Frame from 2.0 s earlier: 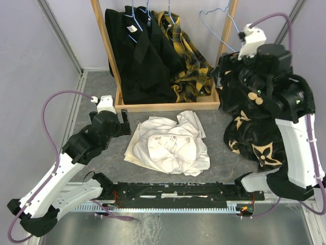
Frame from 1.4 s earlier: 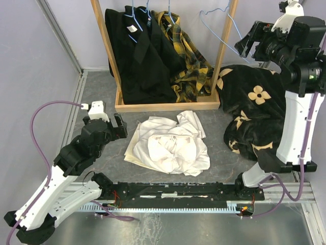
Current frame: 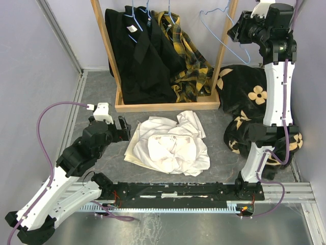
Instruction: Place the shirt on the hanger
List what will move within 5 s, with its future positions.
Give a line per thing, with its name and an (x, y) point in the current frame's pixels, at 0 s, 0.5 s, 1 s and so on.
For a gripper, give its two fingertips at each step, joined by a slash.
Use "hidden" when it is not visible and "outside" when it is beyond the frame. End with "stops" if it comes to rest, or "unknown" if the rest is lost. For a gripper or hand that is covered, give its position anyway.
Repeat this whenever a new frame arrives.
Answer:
light blue wire hanger: (225, 32) (224, 32) (222, 31) (227, 29) (233, 46) (242, 74) (240, 84) (226, 88) (194, 110) (180, 131) (174, 136)
robot's left gripper: (111, 125)/(130, 126) (111, 125)/(129, 125) (112, 125)/(128, 125) (112, 125)/(129, 125) (111, 125)/(129, 126) (117, 119)/(135, 122) (121, 120)/(138, 124) (120, 118)/(137, 121) (121, 115)/(137, 119) (132, 119)/(145, 132) (148, 130)/(152, 139)
robot's right gripper: (229, 32)/(236, 32) (228, 30)/(232, 30) (227, 31)/(227, 31) (233, 21)/(233, 21) (236, 53)/(236, 53) (252, 83)/(252, 83) (247, 91)/(247, 91) (240, 94)/(240, 94) (207, 123)/(207, 123) (189, 136)/(189, 136) (185, 138)/(185, 138)

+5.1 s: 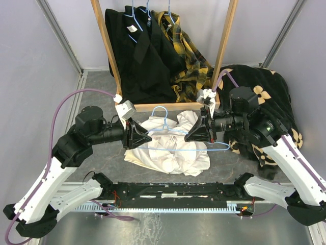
light blue wire hanger: (173, 137) (171, 138) (169, 133) (167, 129) (167, 128) (169, 130) (169, 130) (180, 131) (193, 134) (208, 133) (212, 135)
robot's left gripper: (149, 132)/(152, 138) (151, 137)/(151, 137) (151, 131)/(151, 131) (150, 126)/(150, 126) (150, 127)/(150, 127) (151, 129)/(151, 129) (152, 128)/(152, 128) (141, 116)/(149, 126) (133, 115)/(145, 121) (132, 122)/(146, 124) (138, 136)/(149, 136)
robot's right gripper: (185, 138)/(185, 138) (184, 136)/(185, 133) (179, 133)/(181, 126) (176, 131)/(177, 122) (179, 122)/(181, 106) (174, 124)/(175, 118) (174, 124)/(174, 124) (183, 126)/(183, 126) (195, 129)/(195, 129) (214, 126)/(214, 126) (218, 128)/(218, 128)

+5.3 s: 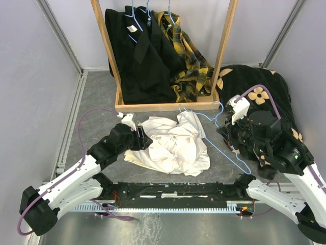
light blue wire hanger: (214, 136) (214, 136) (215, 134) (217, 131) (219, 133) (216, 141) (213, 146) (212, 146) (198, 139) (187, 135) (178, 131)
robot's left gripper: (144, 141)/(152, 141) (149, 143)/(155, 143) (151, 144)/(151, 144) (151, 143)/(151, 143) (151, 143)/(151, 143) (147, 143)/(147, 143) (147, 137)/(147, 137) (147, 133)/(147, 133) (152, 132)/(152, 132) (156, 126)/(156, 126) (160, 126)/(160, 126)
robot's right gripper: (218, 129)/(218, 129) (216, 129)/(216, 129) (217, 126)/(217, 126) (225, 124)/(225, 124) (222, 127)/(222, 127) (219, 136)/(219, 136) (215, 144)/(215, 144) (213, 144)/(213, 144) (199, 136)/(199, 136) (183, 130)/(183, 130) (176, 130)/(176, 130)

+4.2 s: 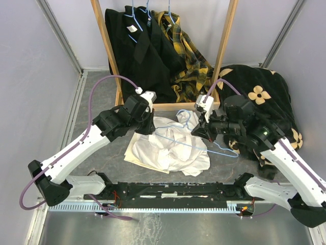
light blue wire hanger: (192, 136) (183, 133) (176, 130) (174, 130) (168, 126) (167, 113) (169, 110) (170, 108) (170, 105) (169, 106) (168, 108)
white shirt: (172, 143) (171, 142) (170, 142) (169, 141) (168, 138) (167, 129) (167, 128) (166, 124) (166, 121) (166, 122) (165, 125)
robot's left gripper: (154, 129)/(154, 129) (158, 125)/(158, 125) (161, 125)/(161, 125) (165, 126)/(165, 126) (167, 126)/(167, 126) (171, 118)/(171, 118) (167, 111)/(170, 112) (147, 110)/(162, 117) (144, 107)/(158, 119) (139, 101)/(156, 110) (141, 103)/(161, 109)
robot's right gripper: (192, 132)/(192, 132) (180, 129)/(180, 129) (175, 129)/(175, 129) (175, 130)/(175, 130) (172, 127)/(172, 127) (173, 117)/(173, 117) (175, 111)/(175, 111) (173, 113)/(173, 113) stops

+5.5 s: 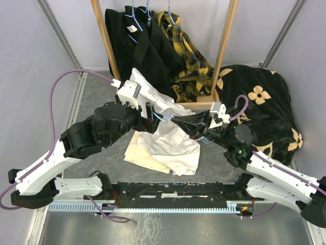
light blue wire hanger: (171, 110) (173, 116) (175, 123) (180, 128) (185, 131) (184, 133) (181, 133) (178, 133) (176, 135) (175, 137) (175, 140)
white shirt: (165, 125) (165, 130) (165, 136) (163, 138) (160, 138) (160, 138) (159, 138) (157, 138) stops
robot's left gripper: (141, 108)/(161, 114) (141, 107)/(161, 112) (139, 109)/(159, 114) (136, 107)/(156, 110) (127, 92)/(142, 96) (114, 98)/(131, 107) (128, 115)/(146, 126) (148, 116)/(160, 132) (153, 121)/(156, 126) (155, 122)/(155, 122) (156, 124)/(156, 124)
robot's right gripper: (173, 117)/(173, 117) (174, 117)/(174, 117) (178, 119)/(178, 119) (179, 121)/(179, 121) (183, 123)/(183, 123) (181, 124)/(181, 124) (178, 123)/(178, 123) (177, 124)/(177, 124) (175, 127)/(175, 127) (175, 129)/(175, 129) (174, 137)/(176, 132)

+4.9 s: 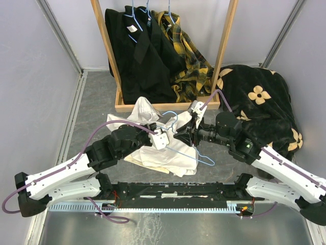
light blue wire hanger: (175, 139) (175, 138) (174, 136) (173, 135) (173, 135) (171, 135) (168, 132) (165, 127) (167, 112) (191, 88) (189, 108)
white shirt: (156, 138) (156, 138) (156, 138) (156, 138) (156, 138) (155, 137) (156, 137) (157, 133) (158, 121) (171, 95) (172, 114)
robot's left gripper: (156, 124)/(156, 124) (156, 124)/(156, 126) (134, 116)/(146, 127) (122, 124)/(139, 129) (126, 122)/(142, 124) (132, 122)/(132, 122) (147, 117)/(147, 117) (164, 126)/(164, 126) (167, 119)/(179, 127) (138, 89)/(159, 102) (130, 96)/(147, 119)
robot's right gripper: (174, 136)/(176, 131) (174, 138)/(174, 138) (173, 135)/(173, 135) (172, 133)/(172, 133) (172, 133)/(172, 133) (172, 133)/(172, 133) (167, 132)/(167, 132) (167, 127)/(167, 127) (173, 116)/(173, 116) (192, 84)/(192, 84) (190, 115)/(190, 115)

